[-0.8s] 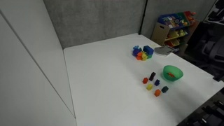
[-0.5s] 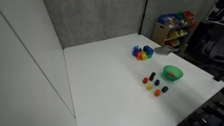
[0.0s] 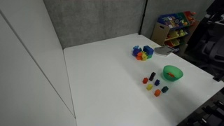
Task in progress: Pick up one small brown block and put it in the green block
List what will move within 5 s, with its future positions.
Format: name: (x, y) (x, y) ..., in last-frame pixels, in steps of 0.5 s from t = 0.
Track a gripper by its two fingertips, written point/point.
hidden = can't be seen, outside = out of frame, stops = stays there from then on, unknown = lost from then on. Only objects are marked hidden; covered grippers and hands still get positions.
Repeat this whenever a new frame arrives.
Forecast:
small brown block: (153, 74) (153, 74) (153, 74) (153, 74) (153, 74) (153, 74) (153, 74) (154, 73) (155, 68) (162, 65) (172, 67)
gripper: (212, 23)/(203, 24) (191, 34)/(182, 36) (177, 48)/(169, 51) (169, 58)/(161, 62) (165, 63)/(157, 66) (162, 69)/(155, 72) (160, 73)/(153, 77) (157, 73)/(154, 75) (156, 70)/(153, 71) (165, 63)/(162, 64) (177, 65)/(174, 67)

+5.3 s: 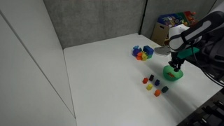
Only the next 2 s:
small brown block: (176, 70) (174, 74) stops
gripper: (179, 69)/(176, 71) (182, 69)/(175, 72) (186, 62)/(176, 66) (184, 46)/(173, 49) (184, 35)/(173, 37)

